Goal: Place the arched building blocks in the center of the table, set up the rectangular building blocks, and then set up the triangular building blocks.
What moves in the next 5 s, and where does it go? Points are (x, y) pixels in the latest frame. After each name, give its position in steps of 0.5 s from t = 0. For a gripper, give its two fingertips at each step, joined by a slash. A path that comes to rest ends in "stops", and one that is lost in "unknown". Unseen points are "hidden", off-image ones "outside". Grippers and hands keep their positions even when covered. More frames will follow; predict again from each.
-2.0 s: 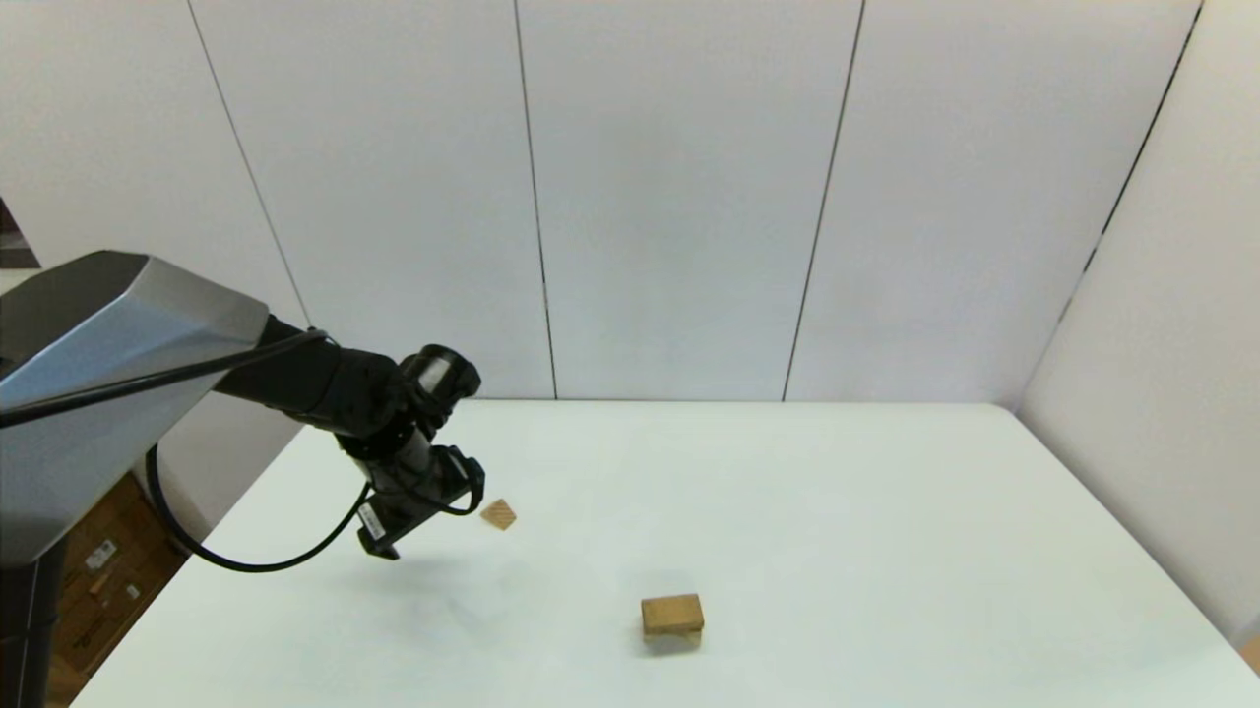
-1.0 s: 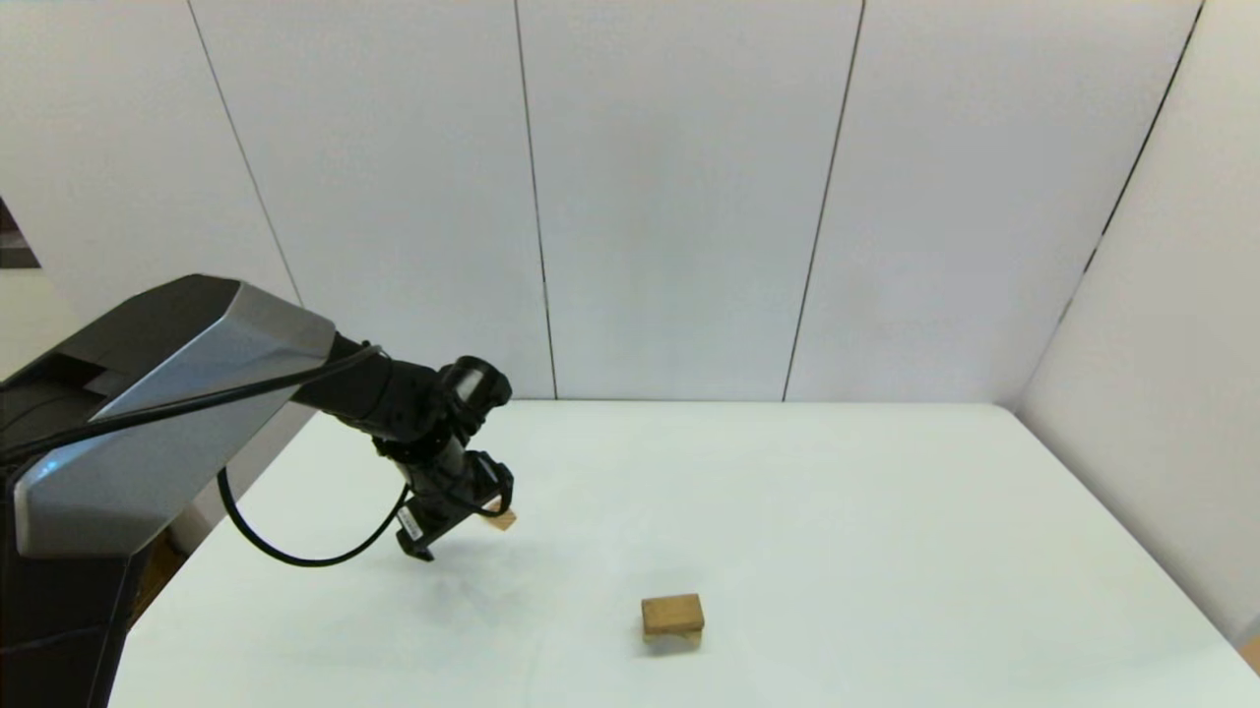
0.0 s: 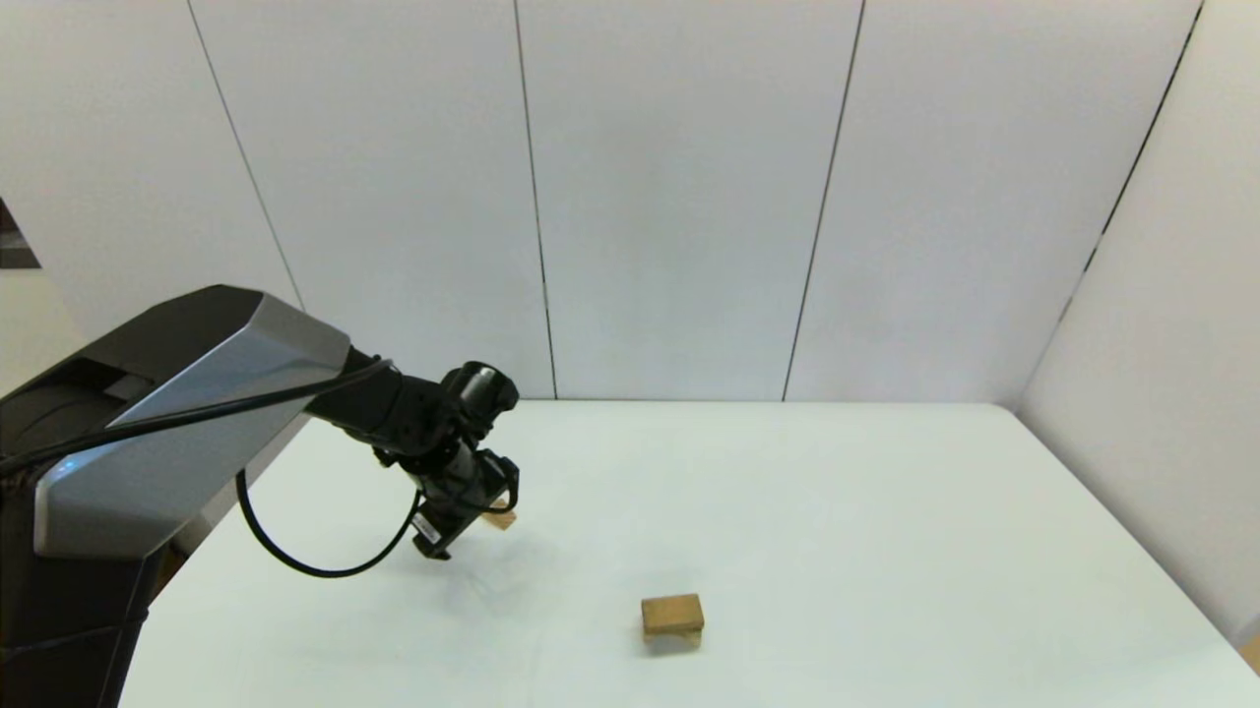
triangular wooden block: (498, 513) (498, 513) (498, 513) (498, 513) (497, 515) (494, 520) (490, 525) (485, 522) (476, 503) stops
robot's left gripper: (448, 550)/(508, 493) (461, 535)/(515, 478) (462, 536)/(514, 480) (456, 545)/(509, 489) (448, 548)/(501, 495) (454, 543)/(505, 490) (468, 529)/(493, 505) (477, 527)/(487, 517) (476, 504)/(488, 495) (454, 479)/(469, 475) (449, 489)/(462, 495)

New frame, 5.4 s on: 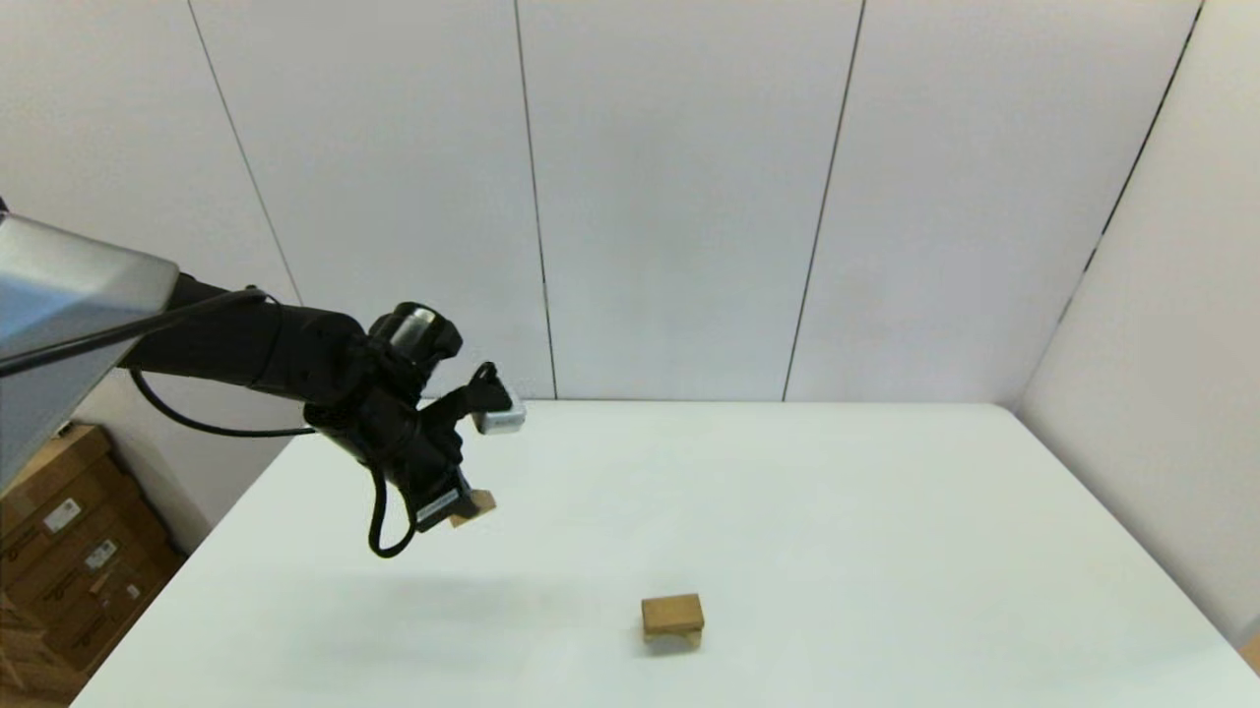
triangular wooden block: (472, 507) (543, 520) (624, 533) (668, 570) (678, 598) stops
robot's left gripper: (466, 496)/(471, 509) (536, 510)/(537, 527) (619, 520)/(621, 538) (677, 554)/(681, 573) (672, 583)/(676, 602) stops

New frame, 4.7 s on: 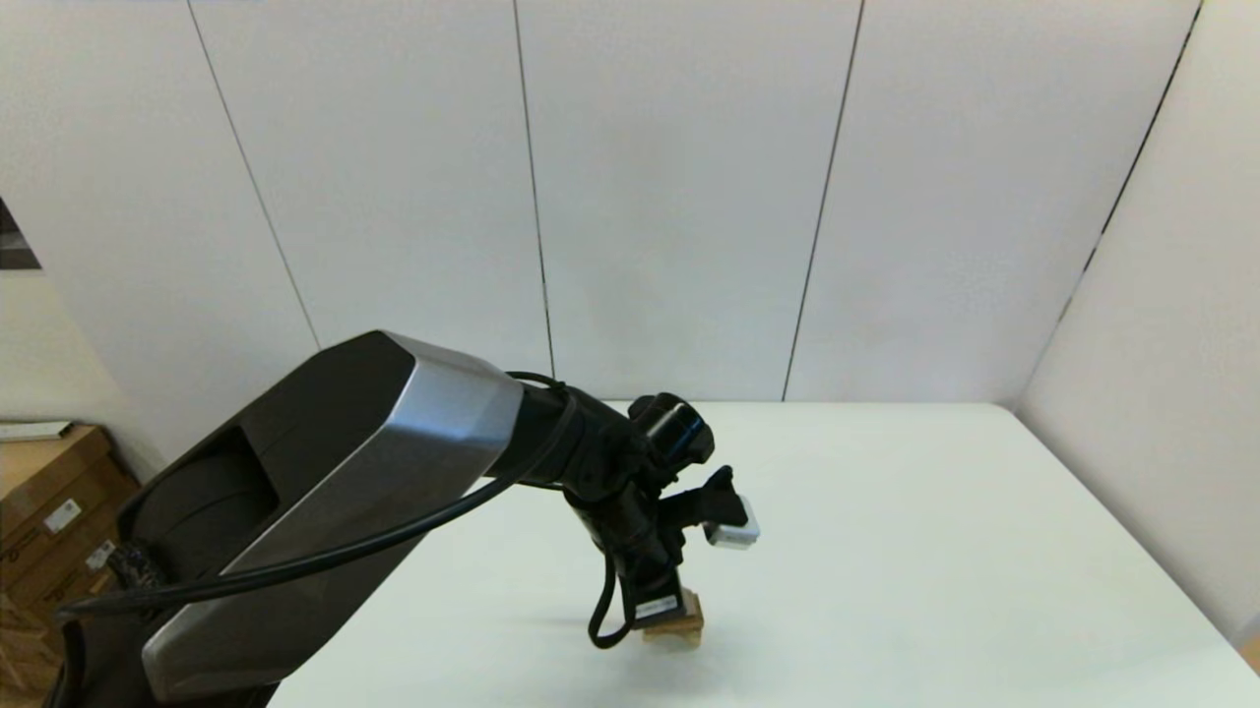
robot's left gripper: (668, 587)/(672, 604) (668, 588)/(672, 605) (669, 588)/(673, 606) (668, 586)/(672, 604) (667, 587)/(671, 605) (669, 586)/(673, 604) (665, 570)/(677, 625) (635, 502)/(661, 571) (433, 376)/(485, 437) (78, 434)/(192, 501) outside

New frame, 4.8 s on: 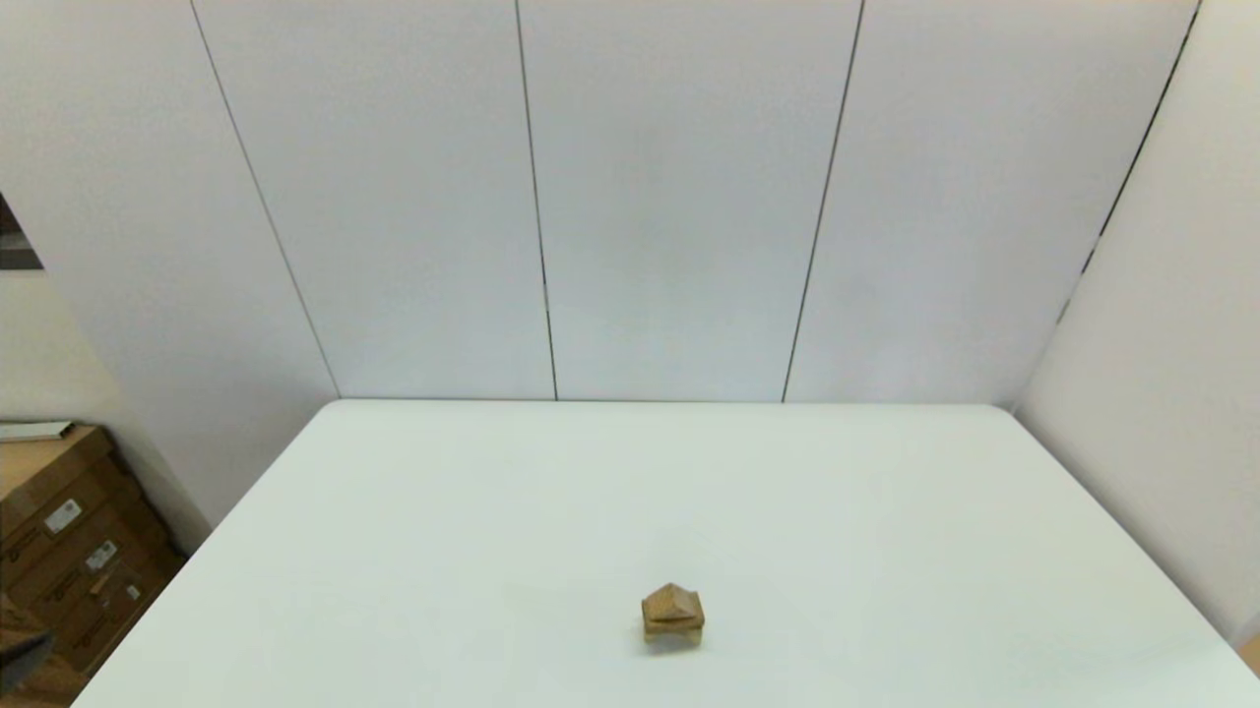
robot's left gripper: outside/(46, 631) outside outside outside outside outside outside outside stops

